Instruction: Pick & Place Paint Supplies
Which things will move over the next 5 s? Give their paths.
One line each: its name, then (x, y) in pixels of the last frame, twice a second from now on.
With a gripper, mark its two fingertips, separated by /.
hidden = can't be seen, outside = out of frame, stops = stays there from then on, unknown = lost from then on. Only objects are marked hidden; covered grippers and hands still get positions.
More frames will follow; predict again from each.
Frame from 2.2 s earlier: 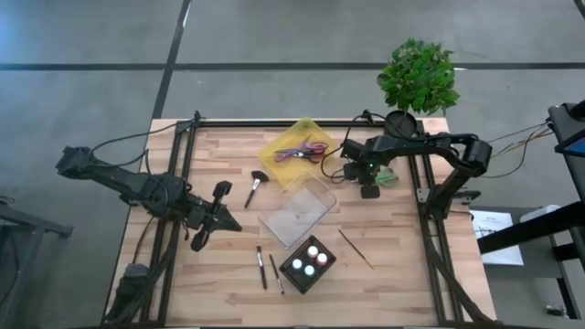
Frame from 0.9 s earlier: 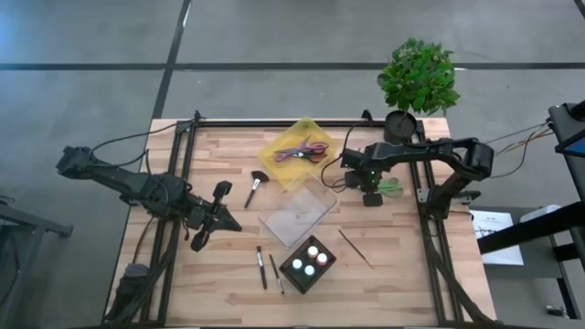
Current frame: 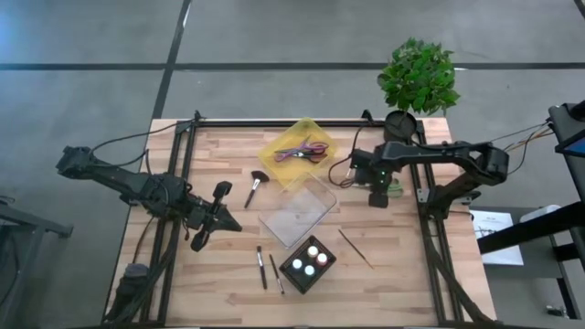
green-handled scissors: (381, 187) (381, 187) (381, 187) (381, 187) (381, 187) (380, 188) (379, 188) (378, 188) (358, 172) (323, 156) (306, 151)
robot's right gripper: (376, 192)/(376, 190) (380, 196)/(381, 188) (383, 194)/(386, 187) (385, 198)/(388, 191) (386, 202)/(389, 195) (388, 199)/(389, 198) (383, 200)/(384, 200) (388, 204)/(388, 203) (369, 184)/(369, 184) (322, 160)/(322, 160) (311, 152)/(311, 152)

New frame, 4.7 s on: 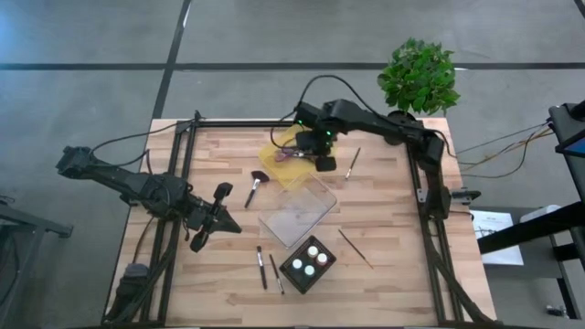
green-handled scissors: (309, 152) (304, 150) (304, 151) (303, 155) (302, 159) stops
robot's left gripper: (241, 231)/(241, 232) (241, 231)/(241, 232) (241, 231)/(241, 232) (241, 231)/(241, 232) (241, 231)/(241, 232) (241, 232)/(241, 233) (235, 160)/(236, 161) (235, 155)/(236, 156) (230, 154)/(231, 154) (237, 165)/(238, 165) (244, 167)/(249, 170)
robot's right gripper: (315, 153)/(315, 153) (313, 153)/(313, 152) (311, 153)/(311, 152) (311, 155)/(310, 150) (331, 161)/(330, 156) (337, 171)/(338, 165) (351, 186)/(353, 180) (355, 191)/(358, 185) stops

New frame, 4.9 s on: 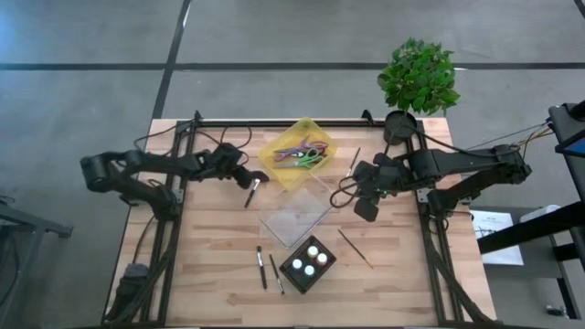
black fan brush: (255, 186) (255, 186) (255, 186) (255, 186) (255, 186) (254, 187) (250, 191) (242, 188) (247, 182) (264, 188) (280, 195)
robot's left gripper: (243, 168)/(247, 171) (246, 169)/(252, 172) (250, 170)/(255, 173) (252, 171)/(258, 175) (257, 173)/(263, 177) (259, 178)/(261, 179) (259, 185)/(259, 185) (252, 179)/(252, 179) (255, 171)/(255, 171) (280, 182)/(280, 182) (305, 191)/(305, 191)

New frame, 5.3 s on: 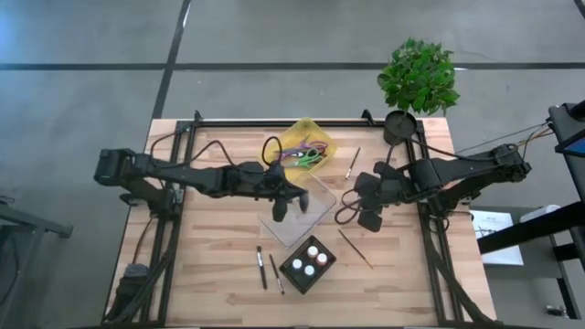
black fan brush: (290, 198) (295, 203) (300, 209) (304, 214) stops
robot's left gripper: (305, 192)/(305, 192) (304, 192)/(304, 193) (303, 191)/(304, 195) (299, 196)/(298, 207) (262, 256)/(253, 266) (256, 247)/(250, 256) (260, 246)/(254, 254) (262, 243)/(256, 251) (262, 243)/(256, 251) (256, 252)/(256, 252) (248, 268)/(248, 268)

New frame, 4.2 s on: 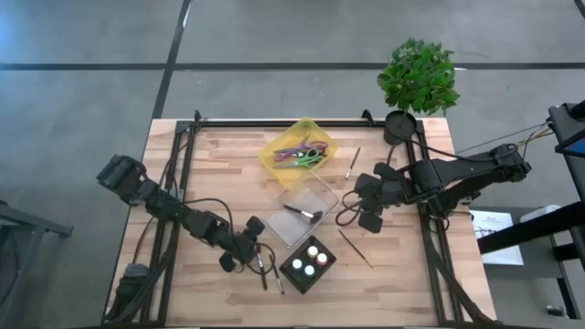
thick black flat brush: (261, 268) (268, 269) (274, 270) (280, 271) (298, 196) (295, 194) (291, 194) (295, 202) stops
robot's left gripper: (260, 246)/(256, 251) (254, 255)/(253, 255) (252, 279)/(252, 279) (274, 246)/(274, 246) (286, 198)/(286, 198) (280, 203)/(280, 203) (276, 206)/(276, 206) (276, 207)/(277, 209) (279, 209)/(280, 213) (245, 289)/(240, 292) (266, 292)/(263, 296)

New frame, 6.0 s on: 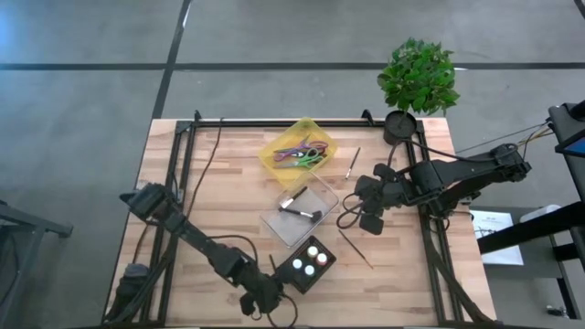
slim black brush: (276, 273) (276, 273) (275, 273) (274, 273) (270, 269) (267, 251) (284, 223) (300, 194) (307, 188) (308, 197) (308, 209)
robot's left gripper: (286, 295)/(282, 298) (286, 294)/(283, 297) (284, 295)/(280, 298) (281, 297)/(281, 297) (280, 294)/(280, 294) (280, 269)/(280, 269) (305, 216)/(305, 216) (311, 177)/(311, 177) (314, 186)/(314, 186) (318, 195)/(318, 195) (318, 193)/(319, 200)

